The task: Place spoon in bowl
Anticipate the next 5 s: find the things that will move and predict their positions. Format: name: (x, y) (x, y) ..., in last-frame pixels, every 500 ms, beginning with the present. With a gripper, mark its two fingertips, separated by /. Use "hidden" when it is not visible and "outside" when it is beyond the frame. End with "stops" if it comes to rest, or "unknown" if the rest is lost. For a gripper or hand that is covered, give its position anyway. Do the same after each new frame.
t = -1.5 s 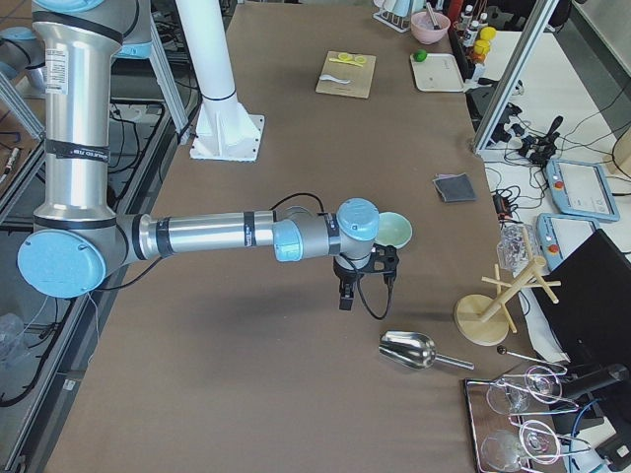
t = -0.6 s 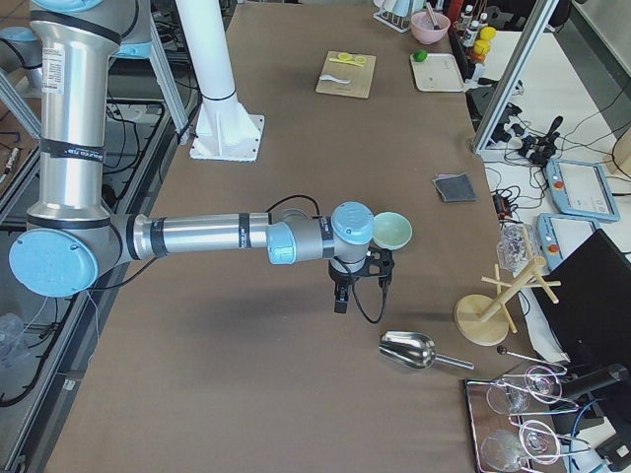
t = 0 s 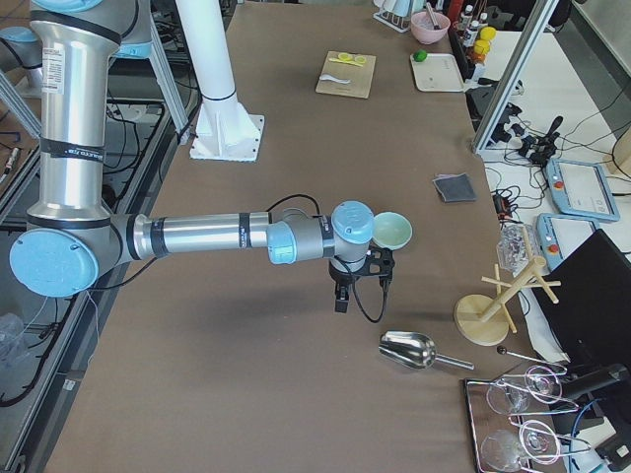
robot's right gripper: (343, 275)/(341, 306) (343, 277)/(340, 308) (343, 277)/(340, 308) (343, 276)/(340, 307) (345, 274)/(342, 305) (353, 264)/(352, 295) (359, 257)/(359, 288) (377, 249)/(381, 279) (394, 240)/(397, 267) (392, 232)/(393, 256) (388, 235)/(388, 256)

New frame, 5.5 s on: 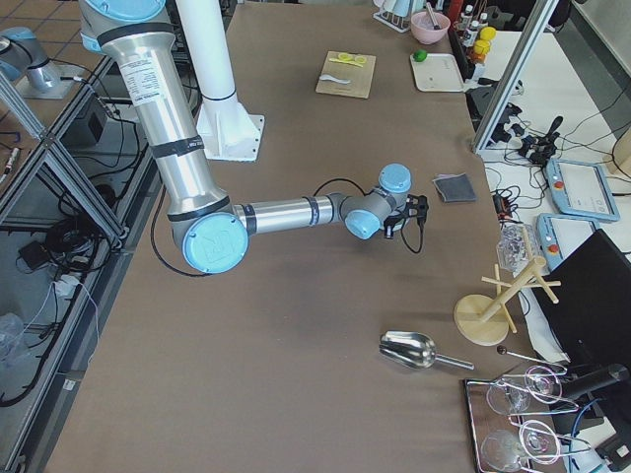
pale green bowl: (387, 213) (382, 169) (375, 147) (367, 138) (360, 130) stops
robot's left gripper: outside outside outside/(386, 0) outside/(386, 8) (376, 25)/(372, 32) (355, 48)/(350, 57) (342, 62)/(335, 72) (337, 68)/(330, 78) (335, 73)/(331, 80) (334, 74)/(331, 79) (336, 71)/(334, 74)
robot's right gripper: (388, 231)/(388, 232) (390, 183)/(390, 184) (373, 140)/(373, 141) (360, 139)/(360, 140) (370, 134)/(369, 147) (387, 153)/(390, 174) (391, 178)/(398, 201) stops

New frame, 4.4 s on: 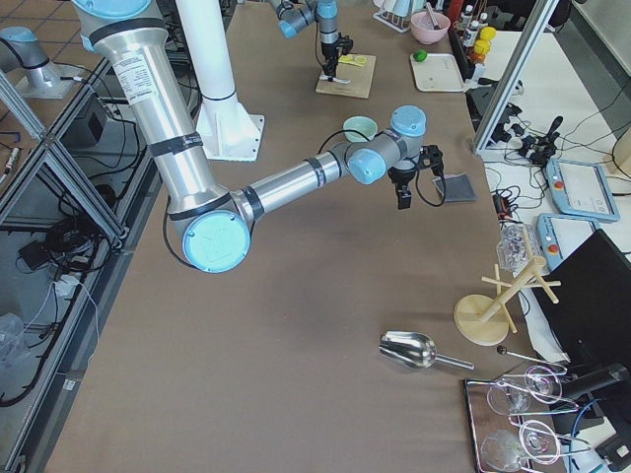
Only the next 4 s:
white spoon: (334, 79) (343, 83) (351, 87) (360, 100) (369, 122) (370, 127) stops
robot's left gripper: (334, 74)/(331, 80) (334, 72)/(332, 74) (350, 82)/(349, 84) (363, 98)/(362, 100) (370, 112)/(370, 115) (371, 96)/(370, 104) (385, 58)/(379, 68) outside/(382, 8) outside
robot's right gripper: (395, 184)/(401, 207) (395, 180)/(401, 204) (386, 200)/(395, 224) (377, 231)/(386, 258) (375, 235)/(383, 261) (375, 235)/(384, 262) (374, 241)/(381, 269) (363, 254)/(369, 283) (350, 270)/(354, 301)

